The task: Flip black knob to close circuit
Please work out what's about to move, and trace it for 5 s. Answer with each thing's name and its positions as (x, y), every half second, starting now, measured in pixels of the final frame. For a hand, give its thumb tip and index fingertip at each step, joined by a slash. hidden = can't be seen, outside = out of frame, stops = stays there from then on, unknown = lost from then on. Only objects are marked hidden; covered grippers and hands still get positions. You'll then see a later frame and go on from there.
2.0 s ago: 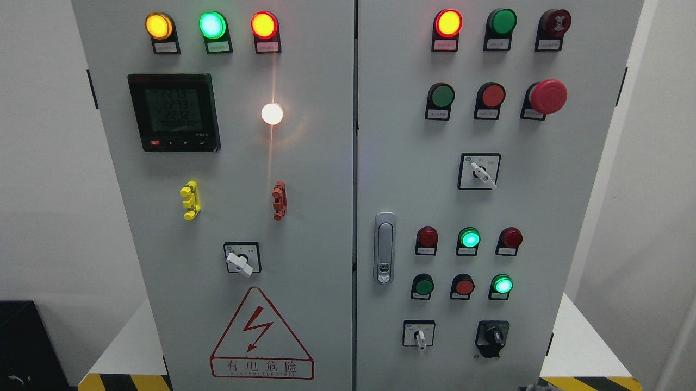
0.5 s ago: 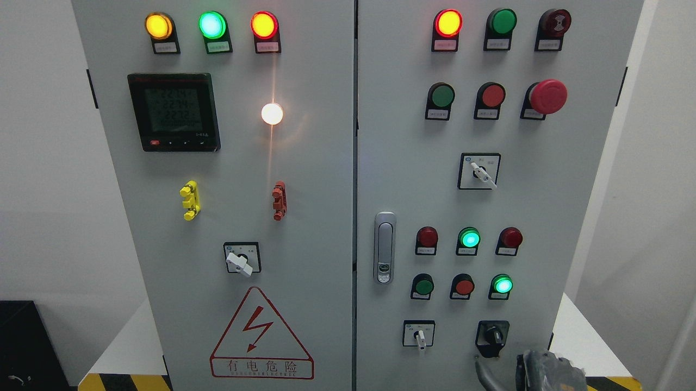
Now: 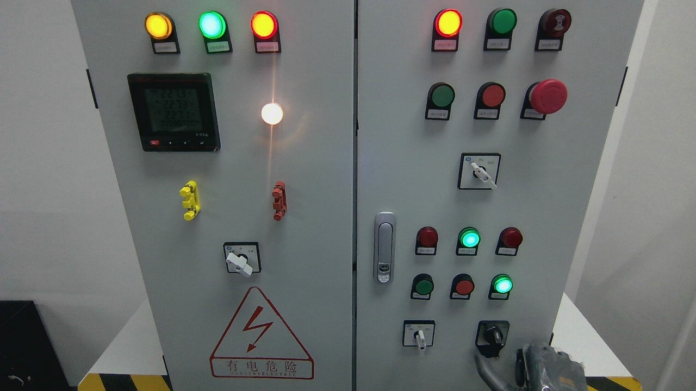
grey five-fingered robot hand: (477, 355)/(519, 352) (481, 351)/(521, 346) (483, 350)/(524, 345) (483, 350)/(524, 345) (485, 351)/(527, 346) (494, 354)/(536, 348) (496, 353)/(539, 347) (498, 353)/(541, 347) (500, 352)/(543, 346) (495, 352)/(537, 346) (486, 358)/(526, 351)

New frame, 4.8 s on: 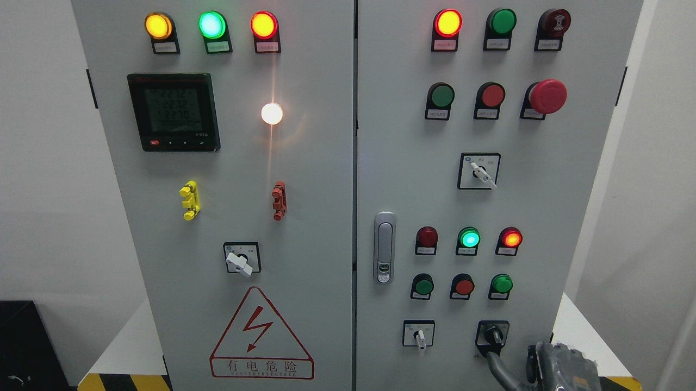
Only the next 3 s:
grey five-fingered robot hand: (490, 354)/(531, 349) (477, 364)/(518, 355) outside outside outside outside outside

